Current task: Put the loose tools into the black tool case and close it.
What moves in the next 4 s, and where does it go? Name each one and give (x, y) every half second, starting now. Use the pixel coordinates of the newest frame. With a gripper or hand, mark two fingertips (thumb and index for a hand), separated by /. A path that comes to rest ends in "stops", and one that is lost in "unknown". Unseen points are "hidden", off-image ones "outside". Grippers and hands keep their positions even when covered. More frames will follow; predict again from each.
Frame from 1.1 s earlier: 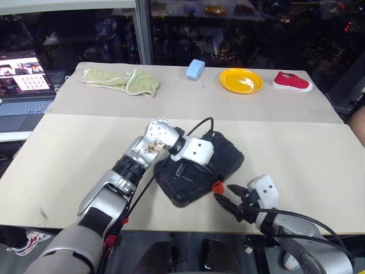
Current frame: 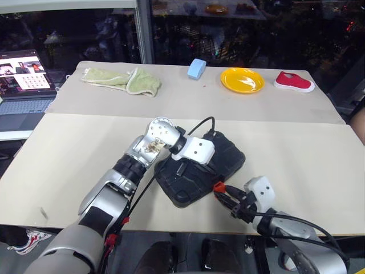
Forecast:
red latch of the black tool case: (219, 187) (219, 185) (219, 184) (218, 184) (218, 184) (216, 182) (214, 180) stops
left gripper: (222, 176)/(220, 178) (221, 175)/(219, 177) (220, 174)/(218, 176) (220, 174)/(218, 176) (220, 174)/(218, 176) (219, 173)/(216, 175) (218, 172)/(215, 174) (219, 171)/(216, 173) (179, 155)/(178, 169)
right gripper: (224, 187)/(214, 192) (224, 185)/(214, 190) (226, 176)/(212, 185) (226, 180)/(217, 187) (222, 188)/(220, 190) (217, 186)/(215, 188) (212, 184)/(211, 186) (215, 182)/(213, 184) (258, 172)/(251, 188)
human hand: outside outside outside outside outside outside (355, 240)/(356, 248) (354, 248)/(358, 252) (353, 246)/(357, 249)

